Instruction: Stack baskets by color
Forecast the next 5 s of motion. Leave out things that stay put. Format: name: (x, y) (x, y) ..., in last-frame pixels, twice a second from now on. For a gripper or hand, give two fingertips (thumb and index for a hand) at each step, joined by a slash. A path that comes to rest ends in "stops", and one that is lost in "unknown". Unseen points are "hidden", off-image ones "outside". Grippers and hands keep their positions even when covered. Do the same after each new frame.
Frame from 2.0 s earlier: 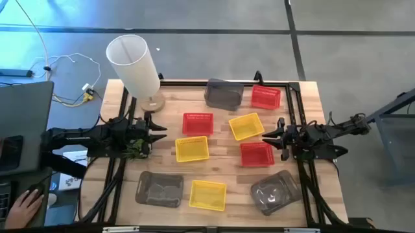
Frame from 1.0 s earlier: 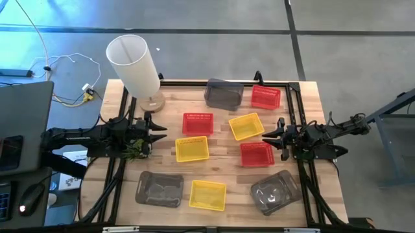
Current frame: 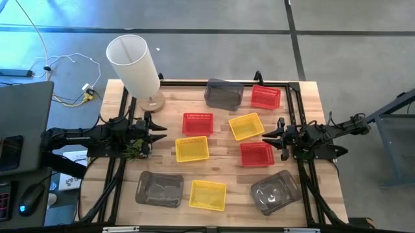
robot's left gripper: (167, 130)/(167, 136) (167, 130)/(167, 136) (167, 130)/(167, 136) (167, 130)/(167, 135) (167, 130)/(167, 136) (167, 128)/(167, 135) (164, 127)/(163, 134) (164, 138)/(162, 145) (162, 165)/(160, 171) (162, 171)/(160, 177) (164, 172)/(162, 179)

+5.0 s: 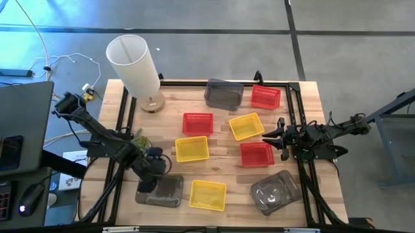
translucent gray basket: (160, 190) (160, 189) (160, 189) (161, 192) (167, 187) (182, 163) (200, 126) (214, 97) (215, 65) (225, 55) (230, 69)
hand on the left: outside outside outside outside outside outside outside outside outside (170, 213)/(160, 205) (189, 200)/(189, 190)
robot's left gripper: (164, 172)/(162, 179) (163, 173)/(162, 179) (163, 174)/(163, 175) (163, 176)/(163, 176) (169, 169)/(169, 169) (183, 145)/(183, 145) (199, 108)/(199, 108) (206, 77)/(206, 77) (202, 47)/(202, 47) (218, 33)/(218, 33) (227, 55)/(227, 55)

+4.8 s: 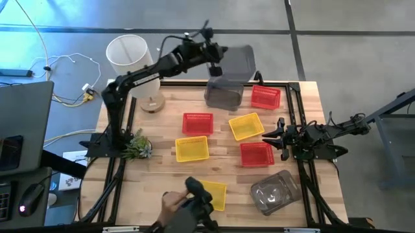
translucent gray basket: (231, 65) (228, 76) (224, 83) (222, 85) (220, 86) (219, 86) (219, 86) (219, 85) (217, 87) (219, 90) (220, 92)
hand on the left: (188, 201)/(188, 191) (189, 199)/(191, 188) (187, 203)/(189, 192) (186, 205)/(187, 196) (187, 204)/(184, 197) (187, 205)/(183, 199) (187, 206)/(182, 202) (186, 206)/(182, 202) (185, 208)/(180, 203) (189, 212)/(184, 207) (191, 216)/(185, 211)
robot's left gripper: (227, 48)/(227, 48) (225, 60)/(225, 60) (222, 67)/(222, 67) (220, 70)/(220, 70) (217, 72)/(217, 72) (215, 70)/(215, 70) (216, 71)/(216, 71) (215, 70)/(215, 70) (214, 72)/(214, 72) (215, 76)/(215, 76) (217, 78)/(217, 78)
robot's right gripper: (262, 139)/(262, 136) (262, 139)/(262, 136) (262, 139)/(262, 136) (262, 139)/(262, 136) (264, 136)/(264, 133) (269, 126)/(268, 123) (278, 108)/(279, 105) (270, 95)/(272, 92) (259, 83)/(262, 80) (241, 84)/(248, 78) (236, 85)/(244, 80)

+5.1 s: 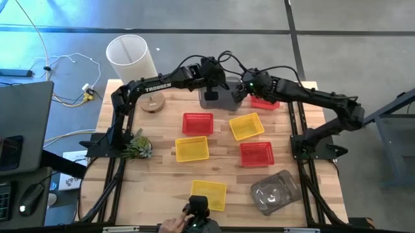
translucent gray basket: (220, 93) (221, 93) (224, 93) (228, 93) (231, 92) (229, 90) (225, 90) (227, 90) stops
hand on the left: (191, 217)/(185, 212) (191, 217)/(185, 212) (186, 221)/(181, 214) (181, 224)/(175, 216) (175, 228)/(169, 218) (161, 231)/(157, 223) outside outside outside outside outside
robot's left gripper: (217, 78)/(217, 78) (217, 78)/(217, 78) (220, 80)/(220, 82) (216, 73)/(217, 79) (207, 70)/(209, 77) (202, 63)/(203, 70) (196, 56)/(198, 63) stops
robot's right gripper: (236, 86)/(244, 81) (239, 85)/(241, 84) (242, 85)/(242, 85) (245, 82)/(245, 82) (247, 79)/(247, 79) (246, 81)/(246, 81) (242, 87)/(242, 87) (245, 88)/(245, 88) stops

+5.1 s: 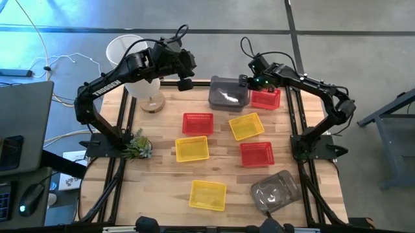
hand on the right: outside outside outside outside (268, 224)/(274, 217) (269, 227)/(274, 220) (262, 226)/(268, 221) (255, 223)/(261, 216) (251, 219)/(257, 213) (255, 219)/(261, 212) (259, 219)/(264, 211)
robot's left gripper: (193, 58)/(195, 65) (193, 57)/(194, 64) (192, 57)/(193, 64) (187, 67)/(188, 73) (190, 81)/(192, 87) (192, 105)/(193, 110) (189, 114)/(191, 119) stops
robot's right gripper: (248, 87)/(248, 87) (245, 86)/(249, 86) (244, 78)/(248, 78) (237, 70)/(240, 66) (236, 72)/(238, 67) (237, 77)/(239, 72) (233, 75)/(234, 70) (229, 80)/(230, 75) (231, 82)/(232, 77) (233, 79)/(233, 79) (233, 72)/(233, 72)

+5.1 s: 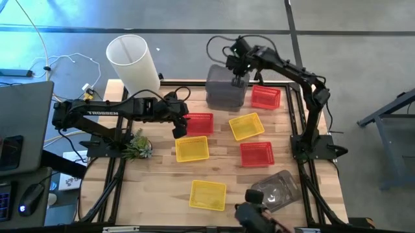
translucent gray basket: (227, 84) (230, 87) (226, 93) stops
robot's right gripper: (234, 71)/(234, 71) (236, 77)/(236, 77) (232, 82)/(232, 82) (229, 79)/(229, 79) (230, 80)/(230, 80) (232, 80)/(232, 80) (236, 81)/(237, 76) (244, 95)/(245, 90) (245, 112)/(246, 108) (251, 123)/(251, 118) (253, 134)/(254, 129)

